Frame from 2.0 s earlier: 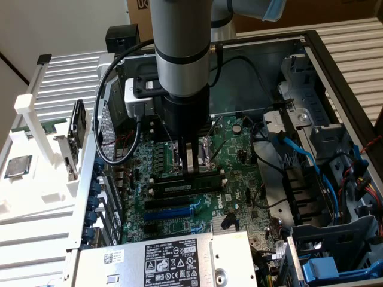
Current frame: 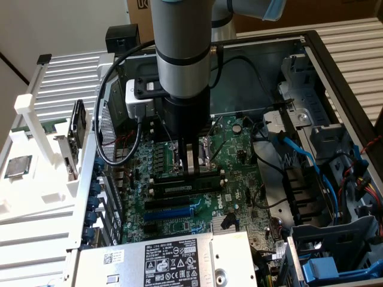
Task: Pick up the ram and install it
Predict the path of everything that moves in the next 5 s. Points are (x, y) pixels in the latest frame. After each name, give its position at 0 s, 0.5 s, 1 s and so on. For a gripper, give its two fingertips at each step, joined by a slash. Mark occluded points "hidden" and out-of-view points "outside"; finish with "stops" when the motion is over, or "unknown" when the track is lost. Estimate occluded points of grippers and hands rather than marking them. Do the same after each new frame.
black robot gripper: (191, 181)/(191, 178) (191, 181)/(191, 178) (191, 181)/(191, 179) (191, 181)/(191, 179) (191, 181)/(191, 179) (191, 181)/(191, 179) (191, 175)/(190, 172) stops

